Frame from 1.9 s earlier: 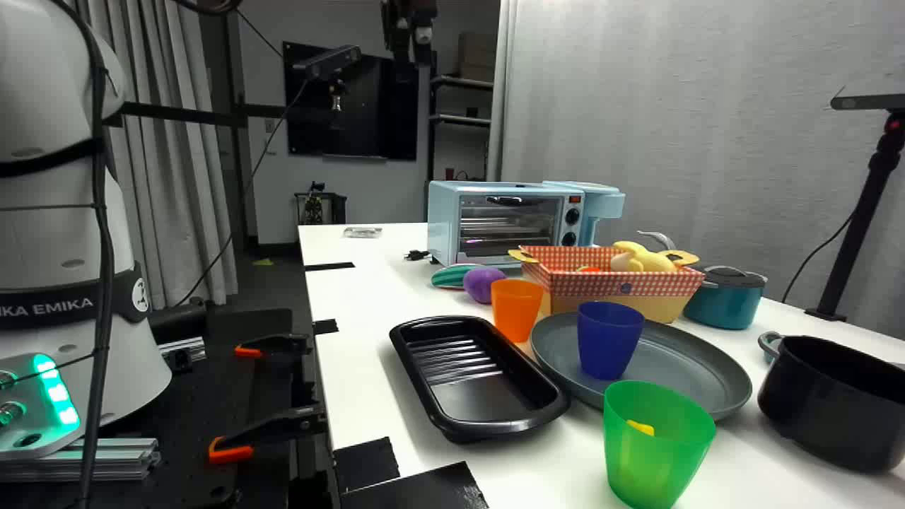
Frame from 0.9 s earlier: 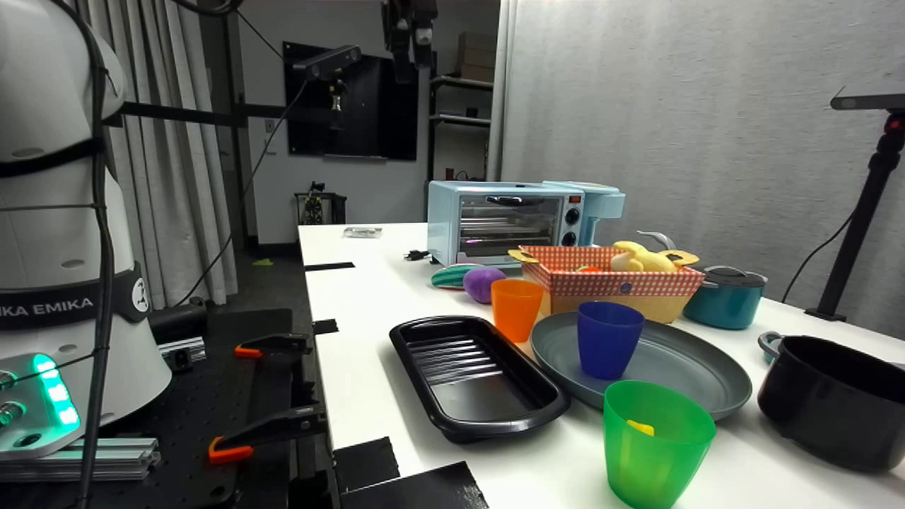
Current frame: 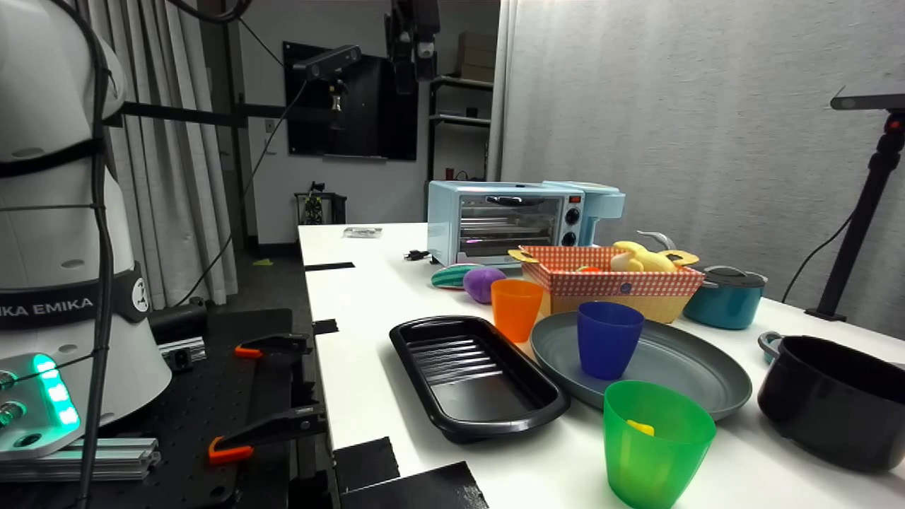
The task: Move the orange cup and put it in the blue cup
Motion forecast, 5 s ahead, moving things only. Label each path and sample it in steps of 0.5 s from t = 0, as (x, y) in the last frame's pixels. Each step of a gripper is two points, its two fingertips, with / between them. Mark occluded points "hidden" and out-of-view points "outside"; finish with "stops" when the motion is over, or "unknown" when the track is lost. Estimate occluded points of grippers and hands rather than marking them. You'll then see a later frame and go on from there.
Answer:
orange cup: (516, 310) (516, 310) (516, 310) (516, 310) (516, 310) (516, 310) (516, 310) (516, 310) (521, 308) (531, 308) (535, 286)
gripper: (426, 79)/(407, 92) (442, 103)/(422, 112) (485, 134)/(459, 144) (504, 180)/(479, 182) (503, 230)/(483, 224) (513, 264)/(496, 254) (527, 292)/(512, 279) (537, 306)/(525, 293) (537, 312)/(533, 307) (543, 302)/(542, 302) (545, 278)/(545, 277)

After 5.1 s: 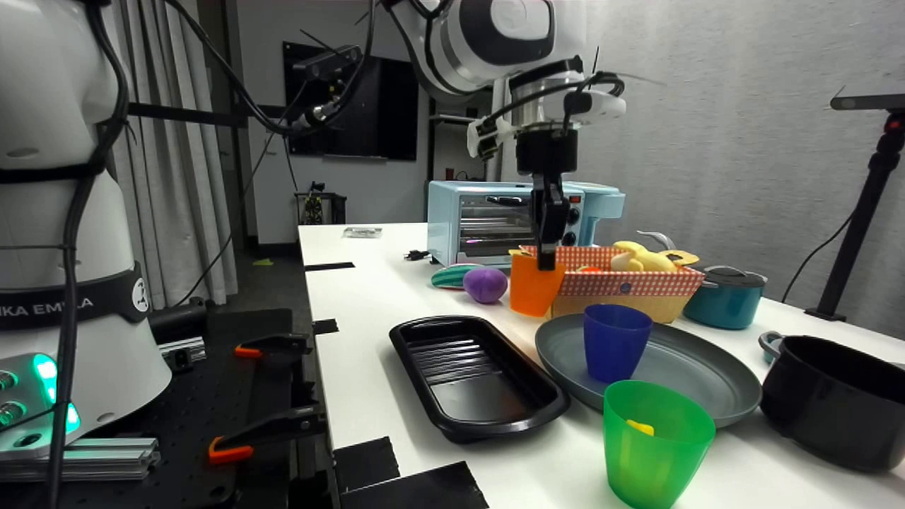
orange cup: (536, 283) (562, 255) (584, 277) (615, 274) (635, 300) (631, 315) (620, 326) (608, 334) stops
gripper: (547, 271)/(546, 270) (572, 232)/(572, 232) (594, 257)/(594, 256) (627, 253)/(627, 253) (647, 283)/(647, 283) (650, 290)/(649, 290) (641, 293)/(638, 289) (636, 287)/(624, 277) (618, 289)/(606, 277) (599, 295)/(590, 284) (596, 293)/(587, 283)

